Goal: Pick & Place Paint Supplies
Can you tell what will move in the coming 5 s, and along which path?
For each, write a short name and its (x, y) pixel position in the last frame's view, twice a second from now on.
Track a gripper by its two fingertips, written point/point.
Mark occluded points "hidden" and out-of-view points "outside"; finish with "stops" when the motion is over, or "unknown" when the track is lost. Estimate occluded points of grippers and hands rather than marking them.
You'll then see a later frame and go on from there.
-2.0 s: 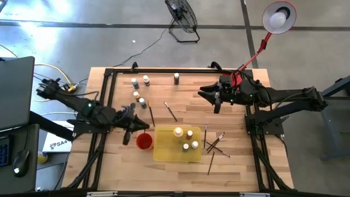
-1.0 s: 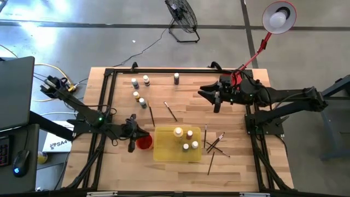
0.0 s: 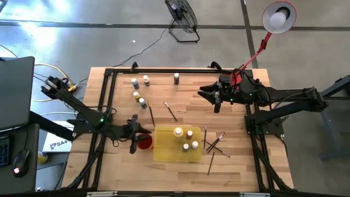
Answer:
robot's left gripper: (152, 134)/(152, 137) (151, 128)/(151, 132) (146, 115)/(146, 119) (147, 109)/(147, 114) (155, 92)/(155, 96) (156, 86)/(157, 89) (160, 88)/(160, 91) (159, 88)/(160, 92) (160, 91)/(160, 95) stops
robot's right gripper: (198, 91)/(199, 88) (198, 92)/(199, 88) (198, 92)/(199, 88) (198, 91)/(199, 87) (198, 95)/(199, 92) (214, 110)/(217, 110) (224, 119)/(226, 119) (225, 126)/(227, 126) (225, 128)/(225, 129) stops

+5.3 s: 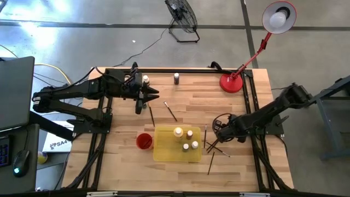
dark brown paintbrush: (215, 142) (216, 141) (217, 140) (218, 139) (218, 139) (218, 139) (218, 139) (219, 139) (218, 138) (213, 132) (207, 122)
paintbrush with pale bristles: (218, 149) (221, 150) (225, 150) (228, 151) (233, 145) (238, 138) (240, 133) stops
robot's right gripper: (223, 131)/(225, 132) (220, 132)/(223, 134) (221, 129)/(222, 129) (221, 127)/(222, 128) (219, 127)/(222, 128) (219, 123)/(221, 124) (220, 125)/(222, 126) (221, 126)/(221, 126) (220, 126)/(220, 126) (217, 121)/(217, 121) (208, 110)/(208, 110)

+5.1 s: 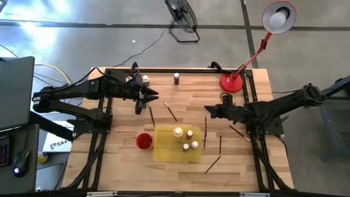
dark brown paintbrush: (206, 120) (200, 111) (194, 111) (188, 110) (188, 110) (188, 110) (188, 110) (188, 109) (186, 109) (164, 96) (141, 94)
robot's left gripper: (159, 93)/(159, 97) (163, 97)/(161, 101) (176, 101)/(174, 107) (182, 100)/(180, 107) (187, 103)/(184, 109) (192, 104)/(190, 111) (194, 105)/(193, 111) (194, 108)/(194, 108) (193, 109)/(193, 109) (169, 95)/(169, 95) (138, 88)/(138, 88)
robot's right gripper: (205, 107)/(205, 107) (202, 95)/(202, 95) (193, 93)/(194, 93) (188, 97)/(188, 97) (187, 97)/(188, 97) (188, 97)/(188, 97) (188, 97)/(188, 97) (188, 97)/(188, 97) (190, 98)/(191, 95) (194, 106)/(194, 101) (194, 105)/(194, 101)

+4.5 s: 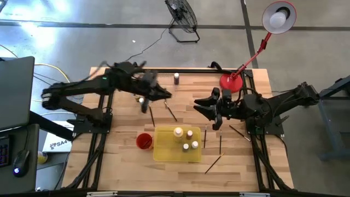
dark brown paintbrush: (166, 96) (142, 94) (135, 105) (139, 125) (143, 134) (146, 138) (147, 140) (148, 142) stops
robot's left gripper: (172, 96)/(172, 96) (139, 88)/(139, 88) (146, 108)/(145, 109) (144, 126)/(144, 126) (147, 134)/(147, 134) (151, 137)/(151, 137) (151, 137)/(151, 138) (152, 136)/(151, 139) (152, 130)/(150, 135) (147, 120)/(145, 125) (146, 114)/(145, 120)
robot's right gripper: (194, 106)/(194, 101) (194, 105)/(194, 101) (194, 103)/(195, 99) (195, 99)/(196, 96) (195, 99)/(196, 96) (195, 99)/(196, 96) (195, 99)/(196, 96) (194, 103)/(195, 99) (194, 107)/(194, 103) (193, 112)/(193, 109) (211, 124)/(214, 122)

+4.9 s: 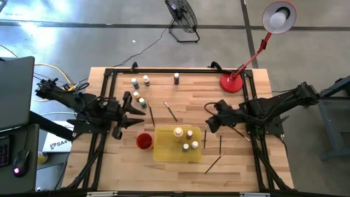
dark brown paintbrush: (220, 142) (220, 142) (220, 142) (220, 142) (220, 142) (220, 142) (218, 141) (219, 140) (217, 135) (202, 124) (199, 114)
robot's left gripper: (146, 115)/(145, 120) (146, 113)/(145, 119) (147, 113)/(146, 118) (147, 113)/(146, 118) (147, 113)/(146, 118) (147, 113)/(146, 119) (147, 112)/(146, 117) (147, 111)/(147, 117) (147, 108)/(147, 114) (149, 103)/(149, 108) (169, 101)/(168, 105)
robot's right gripper: (205, 121)/(208, 119) (219, 125)/(223, 124) (222, 128)/(226, 128) (220, 130)/(225, 131) (219, 129)/(223, 129) (219, 131)/(222, 131) (220, 130)/(220, 130) (220, 128)/(220, 128) (215, 122)/(215, 122) (203, 110)/(203, 110) (201, 101)/(201, 101)

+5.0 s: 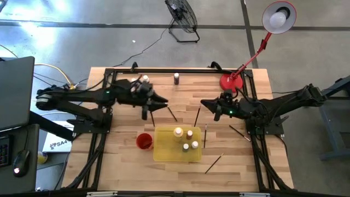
dark brown paintbrush: (199, 114) (199, 113) (199, 113) (199, 112) (199, 112) (199, 112) (199, 112) (197, 113) (188, 106) (165, 103) (139, 101)
robot's left gripper: (169, 101)/(168, 105) (187, 106)/(186, 109) (197, 103)/(197, 109) (204, 105)/(203, 111) (204, 108)/(203, 111) (204, 107)/(204, 108) (204, 107)/(204, 108) (203, 110)/(203, 110) (194, 102)/(194, 103) (167, 94)/(167, 94) (136, 89)/(136, 89)
robot's right gripper: (201, 101)/(201, 101) (200, 102)/(200, 102) (200, 102)/(200, 102) (200, 102)/(200, 102) (200, 102)/(200, 102) (200, 103)/(200, 103) (200, 103)/(200, 103) (202, 101)/(202, 100) (209, 100)/(209, 96) stops

